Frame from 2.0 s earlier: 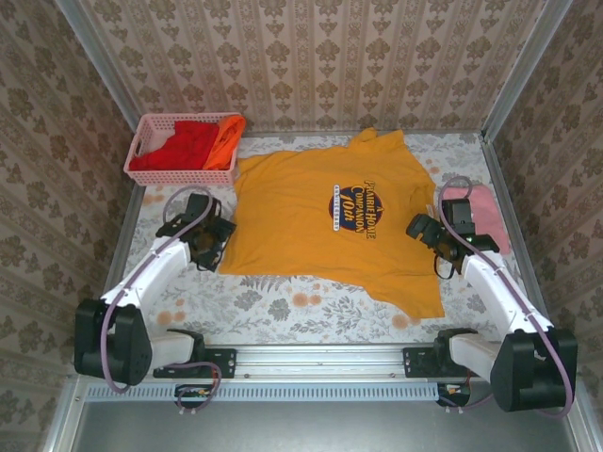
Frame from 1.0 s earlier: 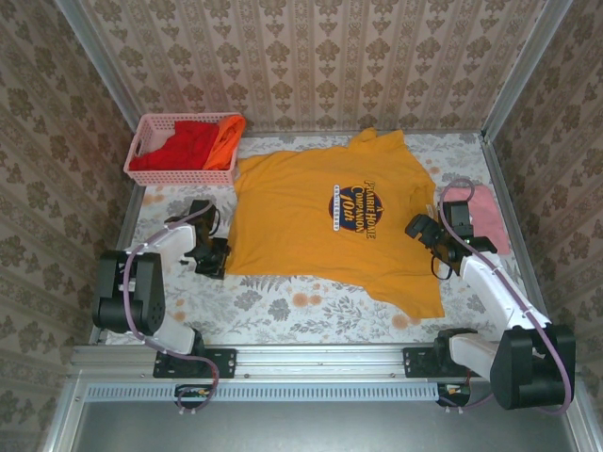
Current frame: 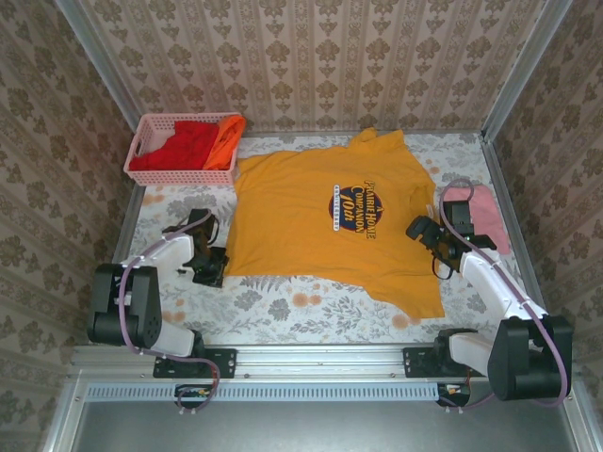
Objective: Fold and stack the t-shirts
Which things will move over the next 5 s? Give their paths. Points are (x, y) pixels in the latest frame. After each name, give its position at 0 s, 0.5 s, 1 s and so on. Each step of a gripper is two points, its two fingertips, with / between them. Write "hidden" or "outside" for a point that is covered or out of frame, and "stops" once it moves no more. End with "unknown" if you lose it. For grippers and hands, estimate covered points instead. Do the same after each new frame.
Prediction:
yellow printed t-shirt: (340, 220) (340, 220) (340, 220) (340, 220) (340, 221) (339, 223) (339, 223) (339, 223) (340, 224) (345, 220) (349, 207)
robot's left gripper: (222, 282)/(224, 272) (221, 278)/(224, 270) (224, 273)/(224, 273) (224, 272)/(224, 272) (225, 270)/(225, 270) (225, 268)/(226, 268) (226, 268)/(226, 268) (226, 268)/(226, 268) (226, 268)/(226, 268) (223, 269)/(223, 269) (222, 242)/(223, 242)
robot's right gripper: (416, 231)/(443, 250) (411, 234)/(438, 254) (425, 251)/(447, 267) (414, 279)/(426, 292) (385, 292)/(398, 302) (385, 290)/(403, 302) (412, 294)/(424, 305) (410, 296)/(423, 307) (415, 298)/(415, 298) (431, 290)/(431, 290) (441, 238)/(441, 238)

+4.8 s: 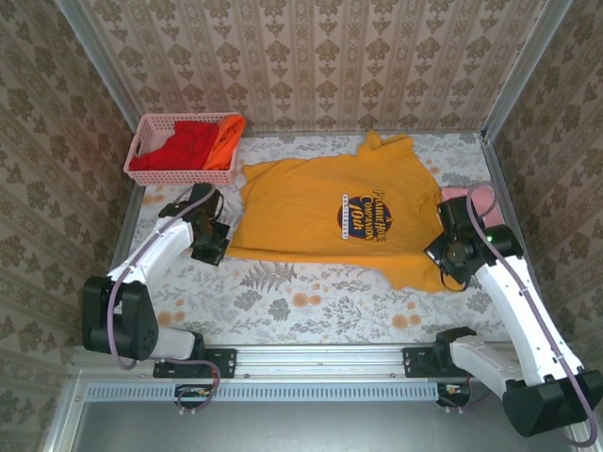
yellow printed t-shirt: (350, 212) (347, 201) (346, 198) (346, 198) (345, 197) (345, 196) (345, 196) (346, 201) (349, 226) (349, 232) (347, 238)
robot's left gripper: (223, 252)/(223, 252) (227, 221)/(227, 221) (234, 208)/(234, 208) (236, 200)/(236, 200) (236, 203)/(236, 203) (234, 208)/(240, 197) (243, 204)/(263, 181) (246, 233)/(265, 211) (234, 269)/(255, 246) (242, 224)/(264, 200) (244, 236)/(267, 215)
robot's right gripper: (442, 261)/(442, 261) (438, 224)/(438, 224) (435, 210)/(435, 211) (432, 205)/(432, 205) (428, 197)/(428, 197) (414, 187)/(431, 196) (395, 201)/(414, 211) (394, 221)/(410, 230) (400, 255)/(416, 265) (394, 222)/(411, 233) (383, 228)/(399, 237)

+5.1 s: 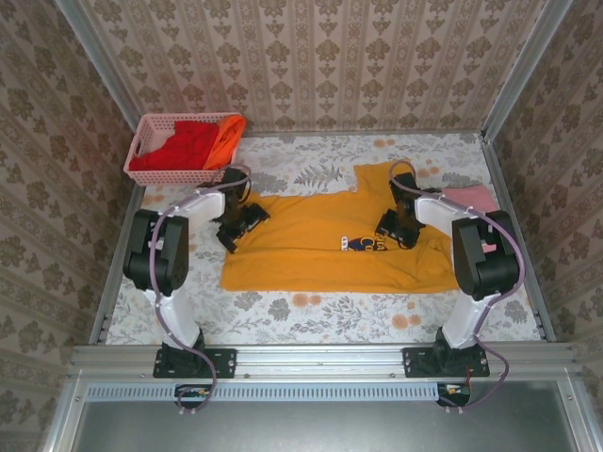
robot's left gripper: (240, 246)/(262, 225) (234, 226)/(255, 206) (235, 211)/(247, 200) (237, 207)/(246, 199) (241, 201)/(241, 201) (240, 193)/(249, 188) (241, 202)/(253, 196) (242, 207)/(254, 202) (244, 194)/(260, 186) (247, 206)/(258, 201) (253, 203)/(253, 203)
robot's right gripper: (383, 234)/(399, 243) (380, 228)/(398, 238) (375, 213)/(392, 223) (377, 212)/(394, 222) (379, 203)/(396, 213) (381, 201)/(398, 212) (387, 222)/(401, 231) (400, 220)/(413, 230) (400, 220)/(412, 230) (399, 219)/(412, 229) (401, 203)/(415, 212)

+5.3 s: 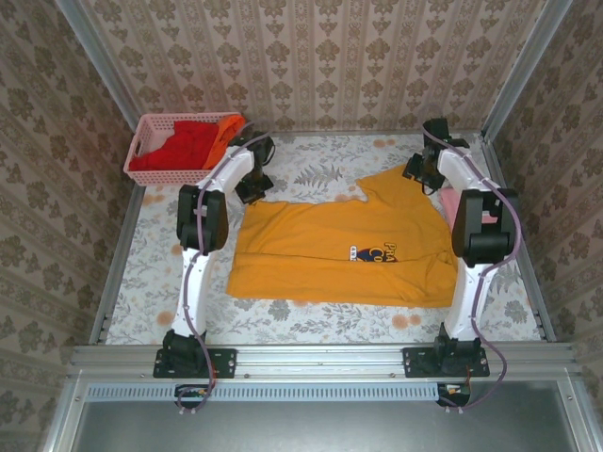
yellow printed t-shirt: (354, 246) (354, 246) (354, 246) (353, 245) (351, 247) (348, 254) (345, 261) (345, 267) stops
robot's left gripper: (254, 202)/(254, 202) (256, 201)/(256, 201) (256, 201)/(256, 201) (255, 199)/(255, 199) (252, 181)/(252, 181) (249, 193)/(249, 193) (243, 214)/(243, 214) (241, 233)/(241, 233) (240, 250)/(240, 250) (241, 256)/(241, 256) (237, 263)/(245, 259)
robot's right gripper: (411, 176)/(427, 183) (412, 184)/(425, 187) (414, 190)/(423, 193) (420, 191)/(420, 191) (428, 183)/(428, 183) (435, 200)/(435, 200) (442, 231)/(442, 231) (442, 254)/(442, 254) (439, 280)/(439, 280) (435, 288)/(435, 288) (430, 287)/(438, 291)

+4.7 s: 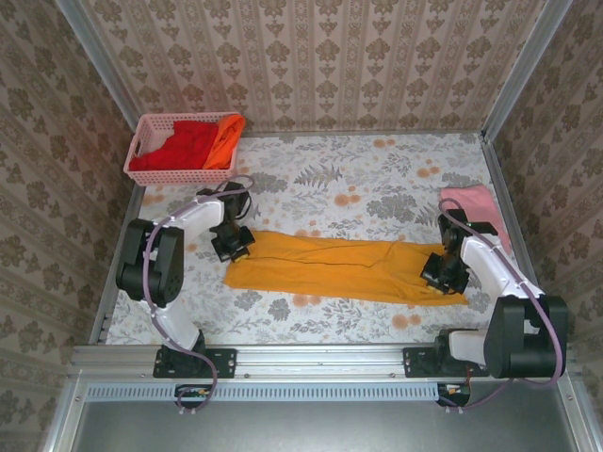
yellow printed t-shirt: (345, 268) (345, 268) (345, 268) (333, 250) (321, 231) (318, 230) (320, 225) stops
robot's left gripper: (241, 259)/(241, 259) (227, 264)/(251, 252) (249, 249)/(271, 237) (243, 267)/(265, 256) (250, 256)/(278, 245) (261, 255)/(272, 252) (279, 284)/(290, 284) (302, 276)/(315, 276) (259, 236)/(284, 236) (224, 221)/(250, 239) (226, 248)/(245, 277)
robot's right gripper: (434, 289)/(434, 289) (423, 275)/(446, 289) (403, 258)/(421, 272) (374, 200)/(392, 210) (359, 168)/(378, 178) (369, 195)/(380, 202) (350, 172)/(361, 179) (326, 161)/(339, 170) (343, 178)/(367, 183) (310, 266)/(329, 243) (308, 306)/(311, 282)

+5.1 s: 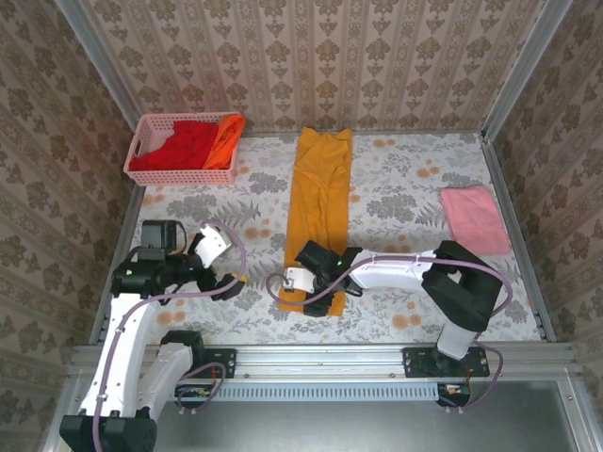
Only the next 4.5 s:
yellow printed t-shirt: (318, 223) (316, 225) (321, 234) (321, 214) (321, 208) (320, 206) stops
robot's left gripper: (227, 248)/(245, 278) (230, 250)/(247, 279) (236, 244)/(252, 274) (239, 242)/(254, 272) (239, 240)/(255, 269) (240, 237)/(256, 266) (240, 235)/(256, 263) (237, 221)/(259, 240) (255, 224)/(280, 232) (259, 224)/(286, 229)
robot's right gripper: (308, 308)/(311, 284) (306, 295)/(306, 295) (322, 302)/(322, 301) (321, 247)/(321, 246) (320, 225)/(320, 224) (319, 222)/(319, 221) (316, 219)/(316, 218) (312, 217)/(322, 196) (305, 210)/(321, 190) (309, 195)/(328, 179)

